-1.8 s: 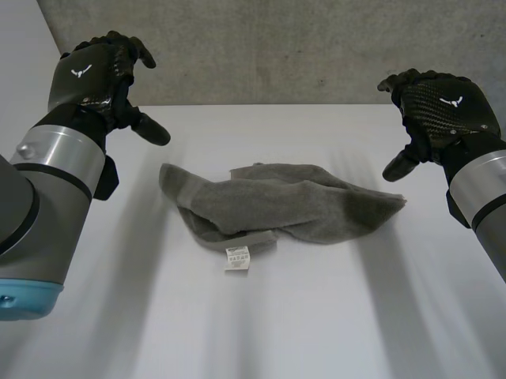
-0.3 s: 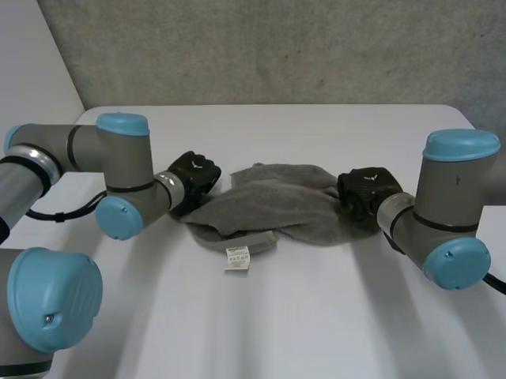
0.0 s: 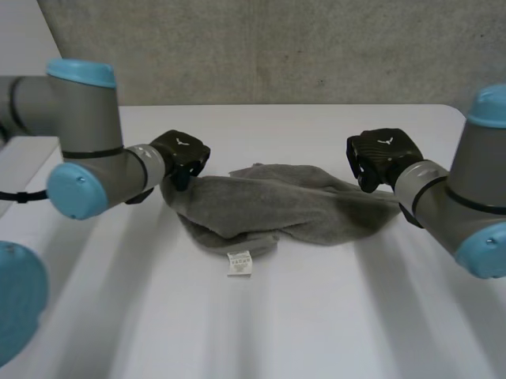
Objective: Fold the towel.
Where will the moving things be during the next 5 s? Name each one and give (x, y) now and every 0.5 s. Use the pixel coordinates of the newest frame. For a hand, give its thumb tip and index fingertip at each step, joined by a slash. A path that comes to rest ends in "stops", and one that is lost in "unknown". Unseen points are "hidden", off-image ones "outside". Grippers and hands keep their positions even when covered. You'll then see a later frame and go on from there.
gray towel: (277, 208) (274, 211) (255, 205) (254, 199) (254, 194) (253, 189) (251, 189) (250, 172) (252, 171) (229, 72) (254, 155)
left robot hand: (182, 188)/(196, 174) (174, 212)/(188, 197) (156, 177)/(172, 159) (150, 190)/(165, 173) (145, 204)/(158, 186) (140, 217)/(150, 199) (130, 209)/(137, 193) (108, 148)/(122, 131) (98, 106)/(118, 89) outside (115, 206)/(126, 192)
right robot hand: (366, 190)/(356, 175) (359, 224)/(338, 175) (368, 182)/(346, 164) (366, 205)/(347, 185) (364, 228)/(348, 205) (361, 250)/(349, 226) (347, 256)/(331, 221) (372, 183)/(350, 160) (397, 129)/(368, 107) outside (357, 255)/(315, 211)

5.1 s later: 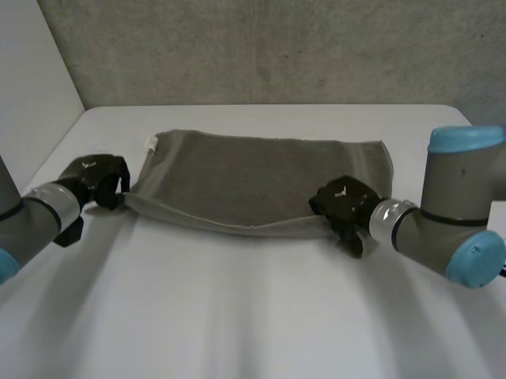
gray towel: (262, 183) (254, 179) (247, 179) (248, 185) (260, 191) (266, 201) (266, 201) (302, 203) (305, 206) (285, 208) (285, 208)
left robot hand: (115, 206)/(126, 192) (96, 197)/(106, 183) (77, 174)/(92, 157) (82, 149)/(100, 130) (118, 158)/(128, 142) (145, 175)/(150, 132) (145, 203)/(156, 156) (143, 218)/(160, 168) (147, 214)/(166, 163) (185, 210)/(207, 166) (246, 215)/(265, 182)
right robot hand: (357, 255)/(315, 211) (361, 231)/(342, 201) (390, 204)/(377, 181) (415, 181)/(391, 157) (383, 174)/(360, 152) (372, 174)/(342, 122) (401, 218)/(376, 180) (461, 197)/(440, 165) (367, 196)/(338, 161) (292, 225)/(255, 183) (372, 246)/(333, 192)

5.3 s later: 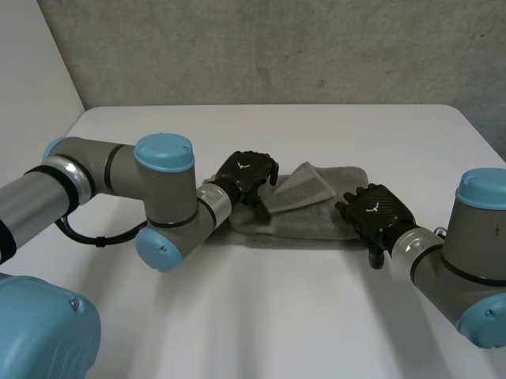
gray towel: (285, 208) (285, 208) (275, 210) (266, 211) (260, 209) (261, 208) (260, 210) (260, 208) (262, 211) (278, 214) (265, 215)
left robot hand: (266, 221)/(273, 184) (251, 216)/(259, 201) (223, 206)/(228, 193) (195, 197)/(198, 184) (177, 212)/(179, 201) (215, 222)/(224, 178) (224, 200)/(230, 157) (203, 205)/(206, 166) (194, 218)/(200, 177) (175, 216)/(181, 169) (170, 197)/(174, 147)
right robot hand: (376, 267)/(338, 206) (376, 261)/(337, 201) (369, 262)/(330, 202) (363, 263)/(323, 203) (357, 265)/(316, 205) (342, 266)/(300, 205) (344, 267)/(302, 206) (339, 267)/(298, 206) (339, 261)/(302, 203) (356, 242)/(326, 205) (260, 220)/(232, 191)

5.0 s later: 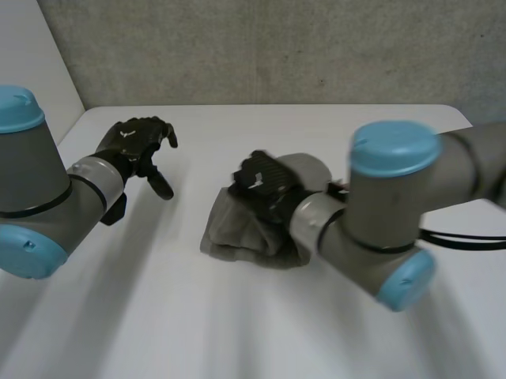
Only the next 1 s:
left robot hand: (170, 197)/(174, 147) (172, 171)/(172, 120) (244, 171)/(252, 119)
right robot hand: (260, 220)/(232, 191) (221, 252)/(187, 215) (327, 234)/(299, 164)

